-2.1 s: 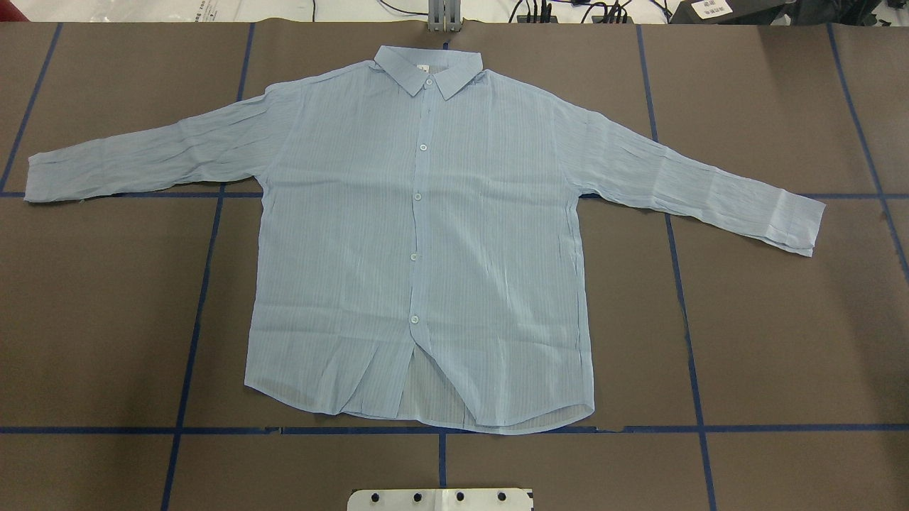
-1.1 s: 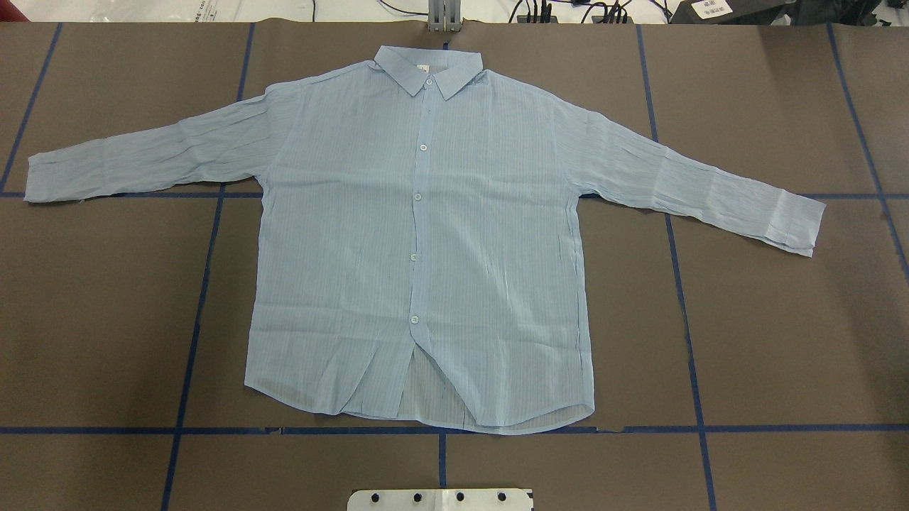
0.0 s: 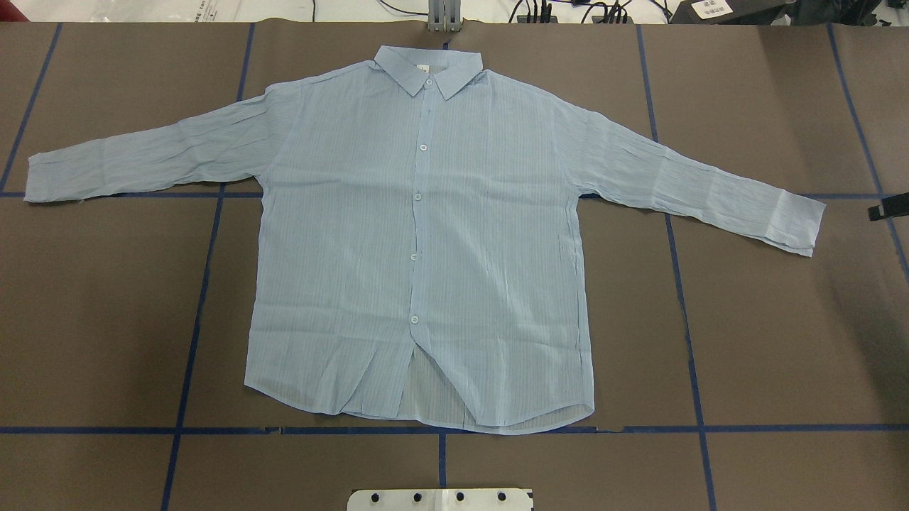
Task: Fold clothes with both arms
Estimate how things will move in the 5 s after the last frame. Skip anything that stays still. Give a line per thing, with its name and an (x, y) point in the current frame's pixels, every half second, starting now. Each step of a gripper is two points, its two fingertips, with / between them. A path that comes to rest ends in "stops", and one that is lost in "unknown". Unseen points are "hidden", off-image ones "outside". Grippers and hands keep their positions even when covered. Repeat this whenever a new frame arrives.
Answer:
light blue button-up shirt: (423, 236) (423, 236) (423, 236) (423, 236) (423, 236) (423, 236) (423, 236) (423, 235) (422, 234) (411, 234) (399, 236)
robot's right gripper: (876, 215)/outside (811, 231)/(856, 232) (801, 230)/(844, 231) (797, 233)/(835, 234) (792, 240)/(827, 240) (787, 243)/(814, 244) (788, 244)/(806, 244) (801, 240)/(803, 240) (798, 206)/(800, 206) (679, 140)/(681, 140) (511, 83)/(513, 84)

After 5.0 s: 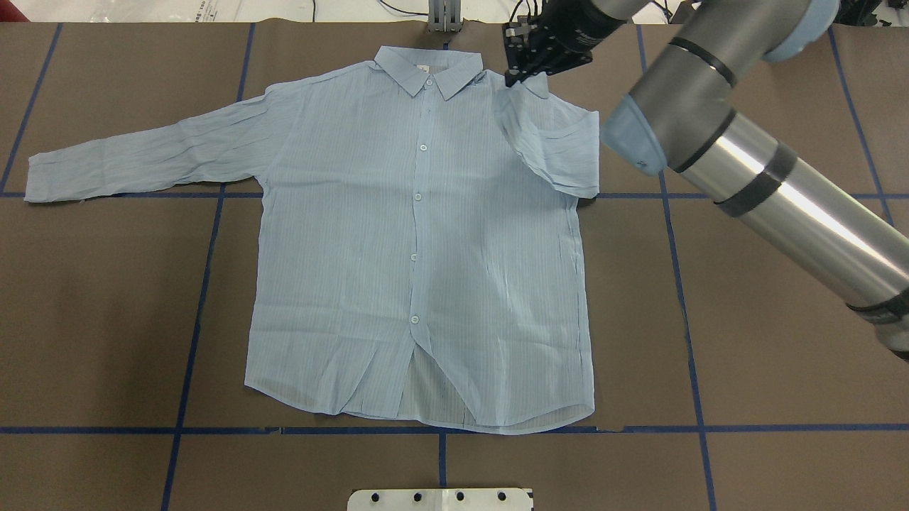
robot's left gripper: outside outside outside outside outside outside outside/(16, 171) outside/(40, 178) outside/(42, 184) (13, 197)/(52, 193) (27, 198)/(48, 196)
robot's right gripper: (511, 83)/(514, 84) (409, 95)/(411, 96) (386, 139)/(388, 139) (299, 150)/(334, 146) (290, 154)/(347, 149) (350, 141)/(410, 139) (467, 145)/(527, 147) (504, 152)/(565, 151) stops

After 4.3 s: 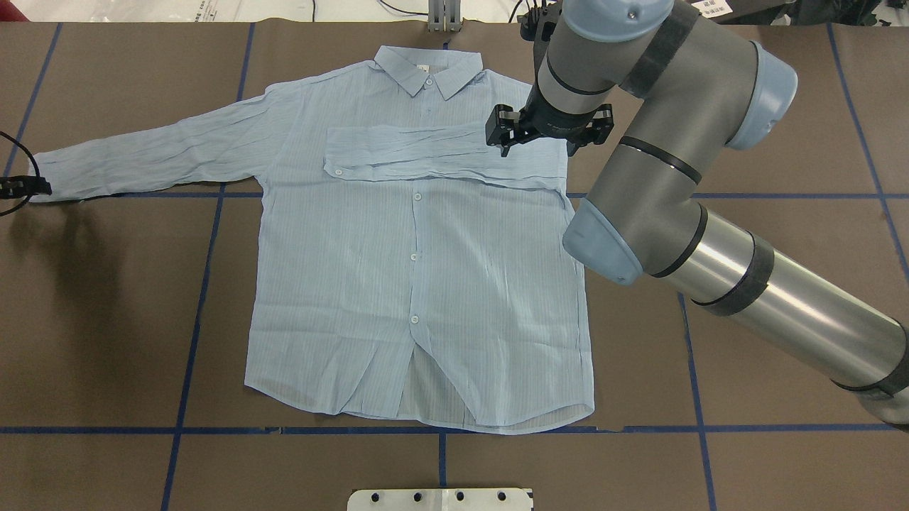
light blue button-up shirt: (396, 237) (396, 237) (396, 237) (396, 237) (399, 238) (407, 240) (415, 241) stops
robot's left gripper: (8, 194)/(48, 190) (20, 198)/(51, 195) (38, 197)/(49, 196) (50, 193)/(52, 192) (76, 170)/(79, 169) (159, 118)/(162, 117) (320, 122)/(322, 120) (411, 99)/(413, 96) (436, 127)/(437, 124) (480, 181)/(500, 156) (437, 201)/(476, 167)
robot's right gripper: (507, 152)/(567, 151) (509, 154)/(569, 153) (510, 155)/(570, 154) (515, 158)/(575, 157) (523, 162)/(582, 161) (570, 169)/(628, 163) (630, 165)/(689, 157) (647, 165)/(705, 157) stops

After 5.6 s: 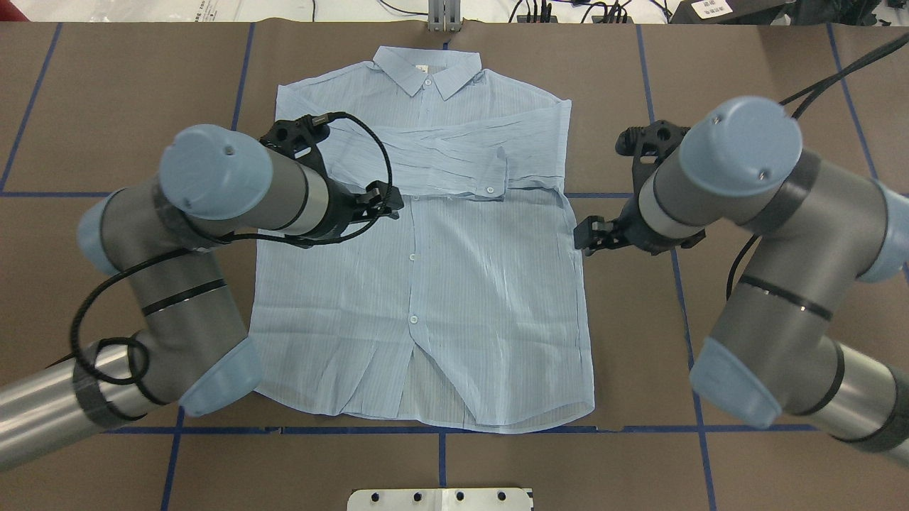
robot's left gripper: (344, 234)/(395, 212) (289, 245)/(347, 231) stops
robot's right gripper: (591, 248)/(651, 247) (570, 342)/(626, 344) (574, 375)/(625, 376) (573, 393)/(613, 393) (576, 406)/(603, 406) (582, 410)/(594, 410) (589, 407)/(590, 407) (575, 398)/(608, 399) (558, 388)/(592, 389) (563, 385)/(597, 387) (569, 386)/(603, 388)

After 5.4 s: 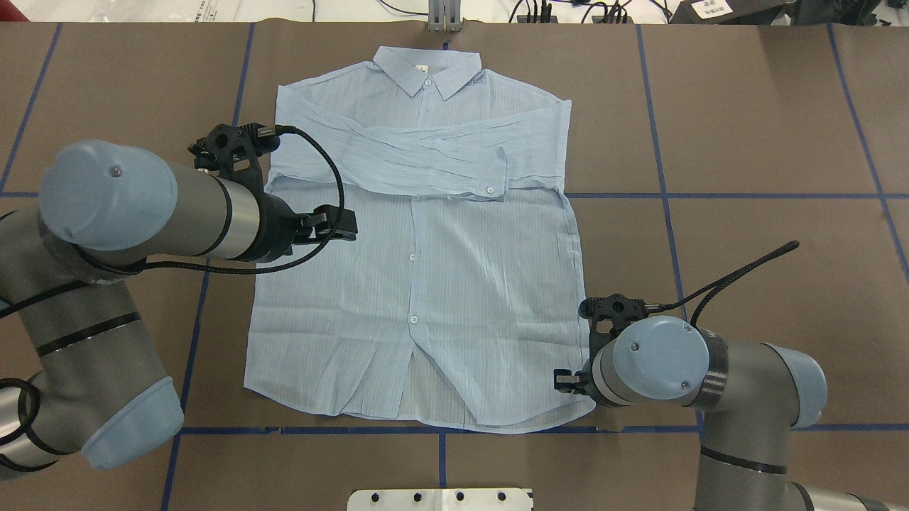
robot's left gripper: (293, 246)/(350, 233) (293, 246)/(350, 233) (293, 246)/(350, 233) (281, 256)/(337, 244) (256, 342)/(312, 333) (239, 379)/(292, 370) (237, 379)/(284, 372) (240, 374)/(278, 368) (246, 373)/(271, 369) (249, 372)/(268, 369) (260, 369)/(260, 369)
robot's right gripper: (573, 387)/(605, 388) (583, 389)/(596, 389) (588, 390)/(591, 390) (580, 384)/(581, 384) (572, 372)/(572, 372) (571, 369)/(571, 369) (572, 366)/(572, 366) (573, 364)/(573, 364) stops

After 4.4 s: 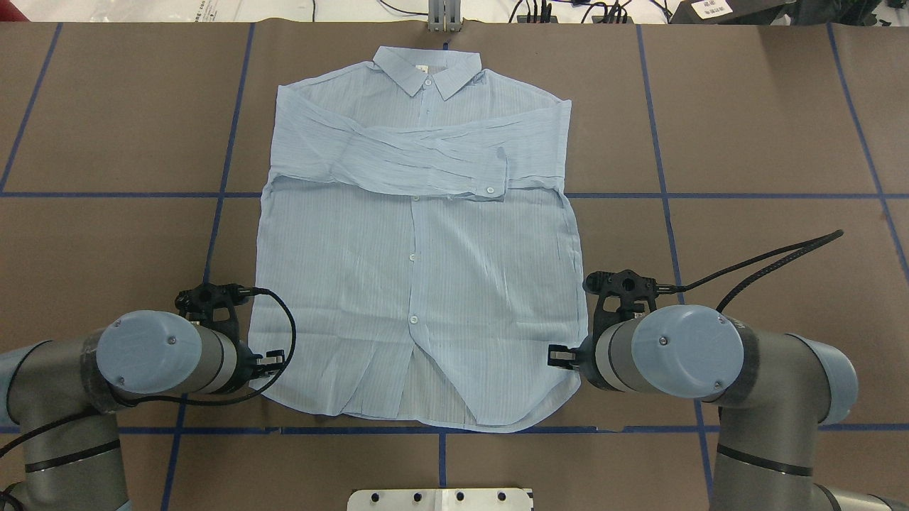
light blue button-up shirt: (419, 244) (419, 243) (419, 239) (419, 231) (419, 222) (419, 200) (419, 181) (420, 163) (422, 148) (416, 141) (415, 141)
robot's left gripper: (249, 372)/(269, 369) (259, 369)/(260, 369) (260, 349)/(260, 349) (244, 313)/(244, 313) (243, 307)/(243, 307) (236, 296)/(236, 295) (237, 261)/(237, 261) (253, 168)/(253, 167) (264, 102)/(264, 102) (258, 82)/(258, 82) (264, 76)/(264, 76)
robot's right gripper: (575, 363)/(576, 363) (577, 360)/(577, 360) (579, 339)/(579, 339) (590, 313)/(591, 313) (601, 294)/(601, 294) (611, 276)/(611, 276) (596, 243)/(596, 243) (605, 166)/(605, 166) (590, 96)/(591, 96) (565, 69)/(565, 70) (561, 68)/(562, 68)

